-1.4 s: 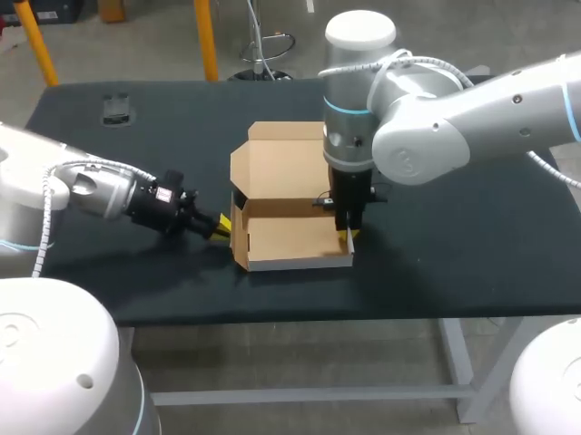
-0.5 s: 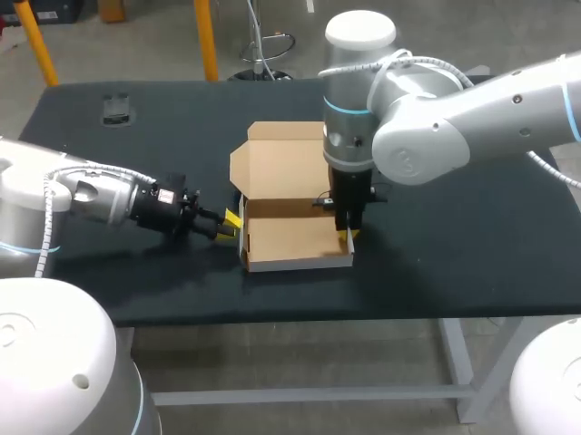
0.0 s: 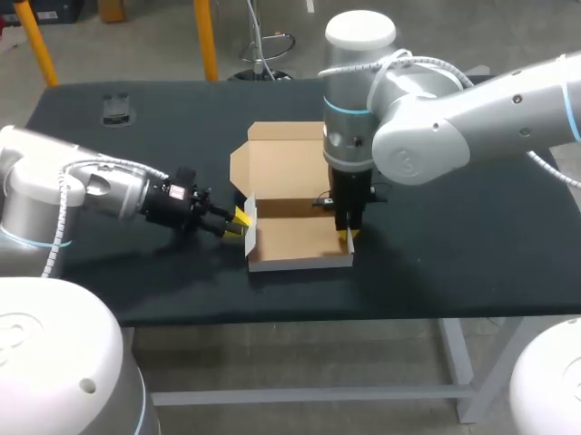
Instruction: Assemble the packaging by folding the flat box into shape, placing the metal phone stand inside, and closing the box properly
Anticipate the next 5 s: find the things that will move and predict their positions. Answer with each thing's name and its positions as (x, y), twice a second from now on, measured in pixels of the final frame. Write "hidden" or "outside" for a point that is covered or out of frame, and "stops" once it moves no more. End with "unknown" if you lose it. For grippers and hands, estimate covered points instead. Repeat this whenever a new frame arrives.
robot's left gripper: (238, 225) (245, 224) (246, 224) (250, 227) (252, 229) stops

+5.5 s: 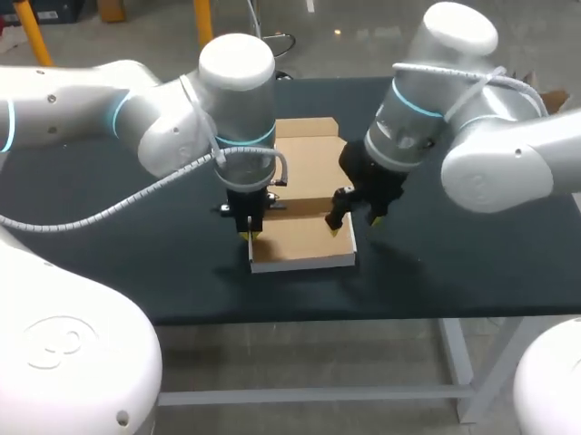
cardboard box: (295, 196) (291, 194) (283, 193) (276, 194) stops
robot's left gripper: (249, 232) (242, 229) (231, 227) (225, 228) (226, 228) (229, 228) (231, 227) (230, 216) (205, 211) (180, 213) (160, 217)
robot's right gripper: (355, 224) (366, 226) (371, 223) (394, 233) (399, 239) (397, 241) (398, 241) (399, 238) (405, 233) (411, 231) (426, 226)

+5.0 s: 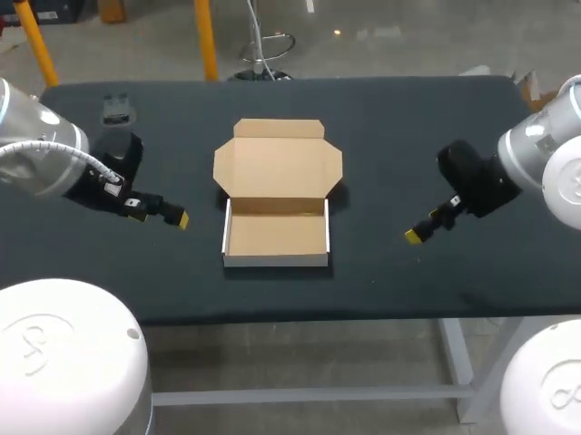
robot's left gripper: (160, 217) (151, 209) (151, 194) (142, 191) (138, 191) (137, 191) (127, 195) (123, 198) (125, 194) (129, 192) (131, 189)
robot's right gripper: (426, 226) (455, 211) (469, 203) (482, 191) (480, 183) stops

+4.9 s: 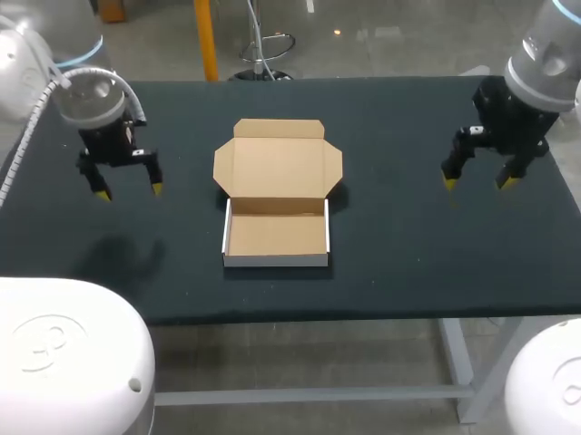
robot's left gripper: (130, 190) (138, 182) (134, 167) (126, 154) (124, 145) (119, 137) (116, 131) (116, 125) (116, 120) (116, 116) (116, 113)

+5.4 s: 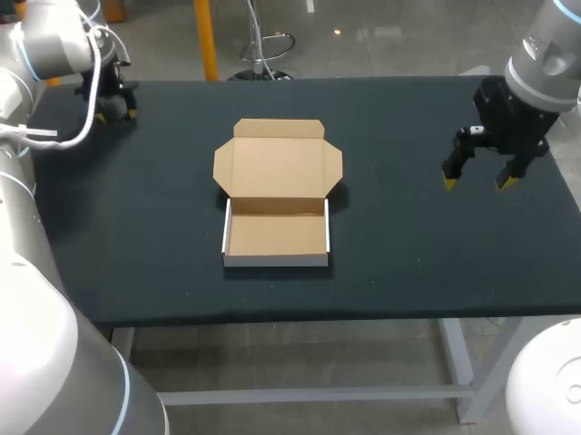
metal phone stand: (117, 111) (116, 110) (114, 110) (111, 111) (107, 117) (104, 124) (116, 134) (131, 145) (147, 154) (163, 161) (189, 176)
robot's left gripper: (116, 112) (116, 112) (113, 110) (111, 112) (109, 121) (103, 126) (114, 140) (128, 153) (136, 158) (150, 163) (174, 180)
robot's right gripper: (479, 181) (479, 181) (475, 174) (458, 169) (456, 177) (459, 177) (432, 180) (415, 194) (404, 205) (401, 208) (401, 209)

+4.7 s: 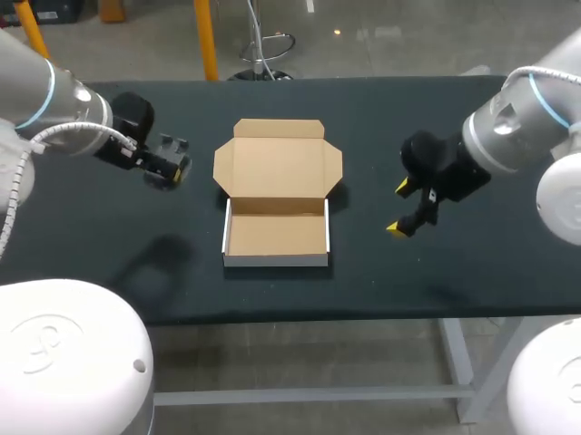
metal phone stand: (169, 163) (203, 184) (235, 197) (260, 207) (277, 220) (282, 230) stops
robot's left gripper: (159, 168) (190, 189) (223, 202) (251, 209) (270, 221) (275, 232) (275, 231) (278, 228) (279, 222) (278, 222) (273, 227)

